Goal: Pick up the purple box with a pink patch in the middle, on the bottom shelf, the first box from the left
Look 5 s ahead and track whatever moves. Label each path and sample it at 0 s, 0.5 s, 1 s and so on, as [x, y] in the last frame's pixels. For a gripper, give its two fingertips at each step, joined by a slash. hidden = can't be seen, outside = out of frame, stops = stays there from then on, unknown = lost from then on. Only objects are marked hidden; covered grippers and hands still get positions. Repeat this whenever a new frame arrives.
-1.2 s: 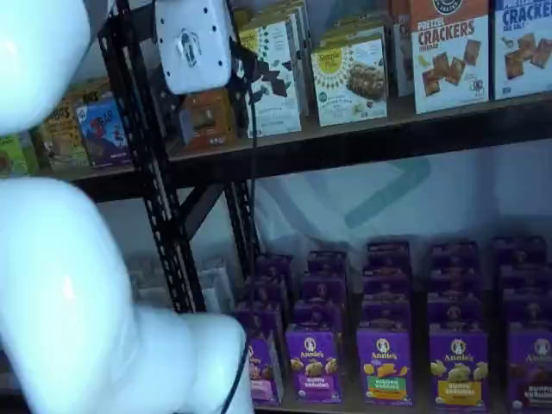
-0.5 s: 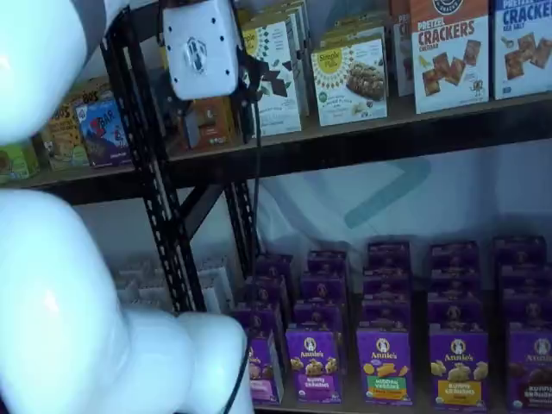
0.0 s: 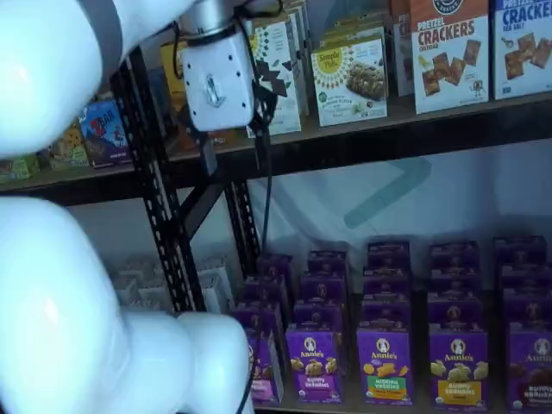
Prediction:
gripper: [213, 167]/[261, 162] [226, 200]/[271, 198] [235, 228]/[278, 225] [242, 252]/[282, 248] [247, 272]/[285, 268] [250, 288]/[286, 285] [251, 296]/[286, 294] [248, 299]/[282, 298] [248, 306]/[282, 305] [245, 313]/[278, 312] [244, 314]/[275, 313]

